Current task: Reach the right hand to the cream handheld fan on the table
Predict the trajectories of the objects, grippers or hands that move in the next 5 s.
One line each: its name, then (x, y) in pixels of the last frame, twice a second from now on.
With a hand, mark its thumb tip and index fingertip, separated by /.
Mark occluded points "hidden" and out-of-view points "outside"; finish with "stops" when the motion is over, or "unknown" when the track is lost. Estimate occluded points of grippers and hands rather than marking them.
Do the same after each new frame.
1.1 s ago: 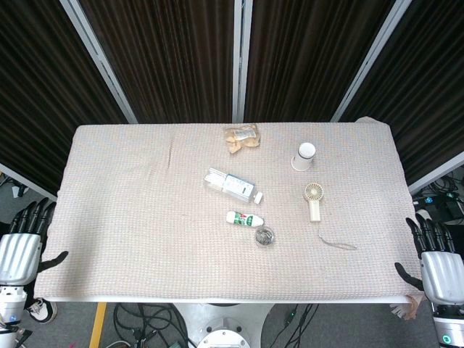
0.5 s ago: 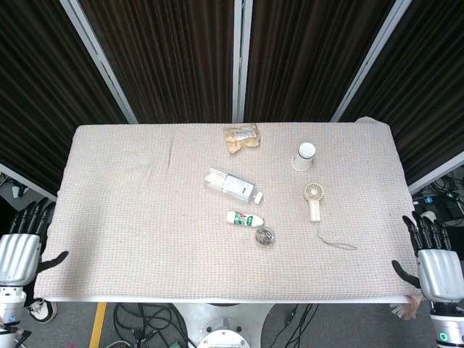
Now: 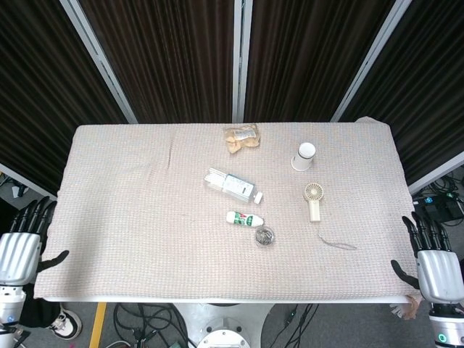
left robot hand: (67, 252)/(56, 202) (67, 253)/(56, 203) (66, 254)/(54, 203) (63, 254)/(50, 204) (60, 253)/(46, 204) (58, 254)/(44, 204) (59, 254)/(45, 204) (59, 254)/(45, 204) (60, 253)/(46, 204) (62, 253)/(49, 203) (64, 253)/(50, 203)
right robot hand: (392, 262)/(404, 217) (397, 246)/(392, 212) (371, 240)/(359, 205) (345, 236)/(334, 206) (328, 231)/(319, 204) (325, 230)/(316, 203) (325, 229)/(316, 202) (325, 230)/(316, 202) (327, 227)/(319, 198) (348, 232)/(342, 198) (388, 259)/(391, 217)

